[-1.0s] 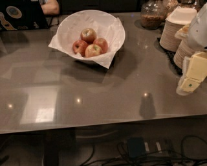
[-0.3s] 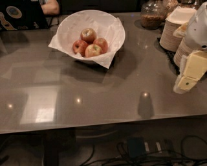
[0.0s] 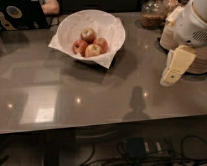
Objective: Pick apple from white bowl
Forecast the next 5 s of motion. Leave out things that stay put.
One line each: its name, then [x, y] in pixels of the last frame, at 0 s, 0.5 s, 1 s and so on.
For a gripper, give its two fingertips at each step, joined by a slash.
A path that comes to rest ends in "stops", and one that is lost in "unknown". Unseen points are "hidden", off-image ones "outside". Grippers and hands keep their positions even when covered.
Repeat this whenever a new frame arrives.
robot gripper: [165, 84]/[168, 30] [141, 71]/[147, 24] [119, 59]/[130, 19] [112, 57]/[126, 18] [104, 55]/[122, 16] [95, 50]/[118, 15] [82, 42]/[113, 15] [77, 39]/[115, 19] [76, 37]/[117, 23] [74, 37]/[117, 29] [74, 40]/[113, 36]

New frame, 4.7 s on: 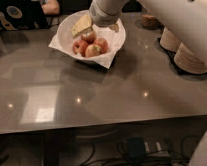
red-yellow apple: [94, 52] [94, 52] [94, 52] [94, 52] [94, 52] [94, 52] [94, 52] [94, 52] [94, 52] [93, 49] [93, 43]
robot gripper: [74, 37]/[116, 31] [75, 41]/[112, 38] [75, 46]/[107, 44] [76, 50]/[104, 49] [78, 53]/[105, 52] [79, 54]/[107, 52] [81, 55]/[107, 53] [82, 56]/[106, 54] [84, 57]/[105, 54] [84, 54]/[104, 50] [84, 47]/[104, 42]

